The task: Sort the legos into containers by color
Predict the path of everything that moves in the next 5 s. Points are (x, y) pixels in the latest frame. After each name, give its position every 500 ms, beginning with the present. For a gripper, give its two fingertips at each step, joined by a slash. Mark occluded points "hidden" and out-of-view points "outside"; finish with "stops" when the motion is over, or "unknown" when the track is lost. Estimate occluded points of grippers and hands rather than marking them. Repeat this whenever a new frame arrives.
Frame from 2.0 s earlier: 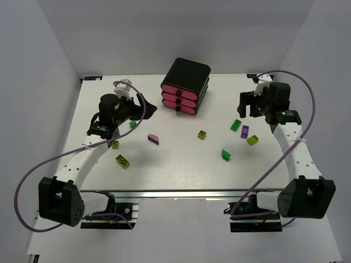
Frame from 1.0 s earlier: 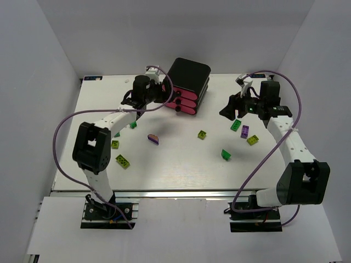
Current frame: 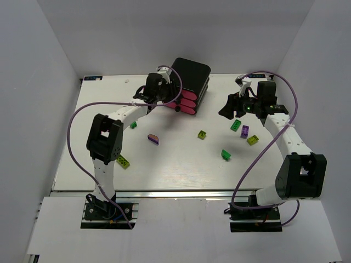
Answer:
pink drawer with black knob: (179, 91) (178, 96) (176, 99) (175, 100) (175, 101) stops
small lime square brick: (202, 135) (202, 135) (202, 135) (202, 135) hidden hidden (189, 93) (179, 101) (175, 107) stops
long lime brick: (123, 161) (123, 161) (123, 161) (123, 161) (123, 161) (123, 161) (123, 161) (123, 161) (125, 160) (137, 140) (157, 101)
robot's left gripper: (178, 96)/(182, 96) (173, 104)/(178, 104) (167, 110)/(176, 110) (157, 112)/(170, 111) (129, 134)/(139, 127) (115, 162)/(127, 148) (115, 166)/(127, 155) (115, 163)/(128, 152) (117, 160)/(127, 153) (127, 144)/(133, 140) (154, 96)/(158, 92)
robot's right gripper: (219, 112)/(228, 108) (219, 114)/(228, 109) (214, 123)/(223, 113) (202, 139)/(210, 129) (200, 138)/(207, 129) (203, 139)/(206, 134) (188, 99)/(191, 93) (175, 100)/(180, 94) (176, 99)/(183, 91) (204, 91)/(207, 89) (221, 104)/(225, 102)

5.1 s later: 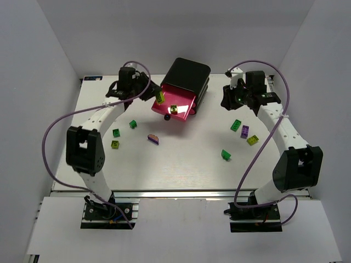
long lime brick: (160, 97) (175, 96) (176, 104) stops
medium lime brick: (252, 140) (252, 140) (252, 140) (252, 140) (252, 140) (253, 139) (249, 125) (221, 99) (191, 106) (181, 110) (182, 113)
robot's left gripper: (158, 93)/(162, 89) (173, 93)/(177, 88) (170, 96)/(177, 86) (156, 92)/(160, 88) (127, 139)/(139, 128) (121, 147)/(133, 135) (117, 149)/(128, 136) (114, 151)/(126, 138) (113, 153)/(125, 140) (113, 156)/(125, 143) (113, 157)/(124, 144)
robot's right gripper: (222, 104)/(226, 102) (228, 106)/(233, 104) (227, 109)/(236, 105) (240, 130)/(251, 126) (244, 143)/(258, 137) (247, 141)/(259, 136) (248, 138)/(256, 134) (206, 88)/(212, 81) (178, 102)/(182, 95) (176, 109)/(180, 103) (176, 111)/(182, 102)

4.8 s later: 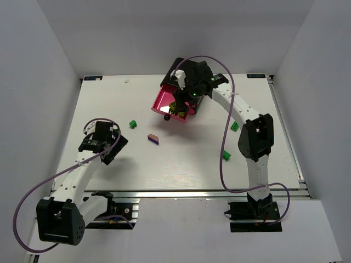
small lime square brick: hidden hidden hidden hidden (115, 145) (115, 145) (117, 144) hidden hidden (171, 92) (181, 101)
robot's left gripper: (113, 157)/(124, 144) (113, 157)/(124, 144) (112, 158)/(124, 144) (112, 158)/(124, 145) (111, 155)/(123, 142) (106, 151)/(119, 141) (112, 148)/(121, 141) (116, 141)/(123, 136) (145, 96)/(151, 92) (176, 93)/(182, 91) (177, 101)/(187, 99)
robot's right gripper: (176, 111)/(181, 102) (175, 109)/(181, 99) (171, 108)/(178, 99) (169, 102)/(177, 93) (167, 102)/(175, 93) (181, 93)/(189, 81) (192, 98)/(199, 89) (196, 101)/(203, 93) (201, 102)/(205, 98) (204, 99)/(209, 95) (204, 101)/(212, 93)

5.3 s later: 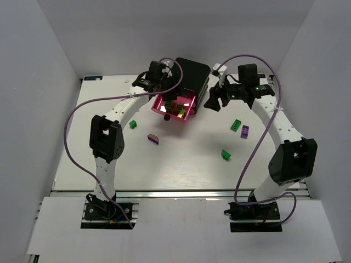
pink drawer with black knob: (173, 102) (173, 102) (174, 100) (178, 91) (181, 85) stops
robot's left gripper: (178, 98)/(187, 95) (147, 92)/(150, 90) (128, 129)/(139, 122) (132, 129)/(143, 120) (143, 125)/(153, 116) (158, 116)/(165, 109) (173, 98)/(177, 92) (178, 96)/(181, 91) (182, 98)/(184, 94) (180, 103)/(182, 99) (177, 112)/(182, 106)
robot's right gripper: (204, 105)/(210, 97) (174, 122)/(174, 122) (170, 117)/(170, 117) (173, 103)/(173, 103) (183, 86)/(183, 86) (180, 96)/(183, 90) (192, 97)/(196, 91) (200, 94)/(205, 89) (204, 93)/(209, 88) (207, 97)/(214, 91) (210, 102)/(219, 95)

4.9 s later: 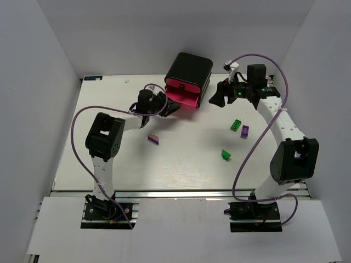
green sloped brick: (225, 155) (225, 155) (225, 155) (225, 155) (219, 144) (197, 104) (183, 94) (182, 100) stops
small green square brick: hidden (116, 133) hidden hidden (116, 133) (116, 133) (116, 133) (116, 133) (116, 133) (118, 133) (135, 109)
robot's left gripper: (177, 109)/(181, 105) (171, 109)/(179, 102) (140, 124)/(152, 116) (118, 132)/(133, 123) (107, 136)/(122, 126) (106, 138)/(118, 126) (106, 139)/(118, 126) (107, 141)/(119, 130) (110, 134)/(120, 126) (115, 134)/(121, 130) (129, 112)/(134, 107)
robot's right gripper: (209, 101)/(218, 94) (214, 123)/(220, 115) (220, 154)/(226, 143) (221, 157)/(228, 149) (222, 158)/(224, 154) (196, 102)/(198, 98) (183, 98)/(187, 91) (183, 100)/(187, 94) (189, 108)/(193, 101) (191, 107)/(196, 100) (197, 104)/(199, 102)

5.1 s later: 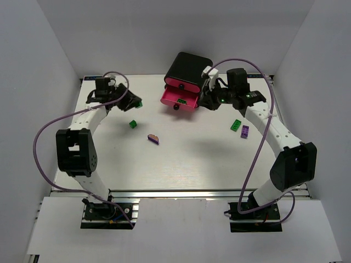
small green square brick: (138, 104) (167, 88) (173, 92) (172, 95) stops
long green brick: (236, 125) (236, 125) (236, 125) (236, 125) (236, 125) (236, 125) (237, 125) (231, 121) (200, 93) (183, 91) (185, 96)
robot's left gripper: (137, 104)/(141, 100) (166, 88)/(170, 84) (170, 92)/(176, 85) (156, 84)/(161, 80) (136, 115)/(144, 109) (130, 116)/(139, 110) (127, 118)/(136, 112) (123, 130)/(134, 121) stops
robot's right gripper: (199, 103)/(200, 102) (203, 102)/(204, 100) (205, 106)/(210, 101) (225, 116)/(234, 114) (228, 119)/(241, 120) (227, 124)/(242, 127) (231, 125)/(242, 127) (227, 121)/(232, 121) (194, 96)/(196, 91) (184, 94)/(185, 89) (184, 100)/(187, 89)

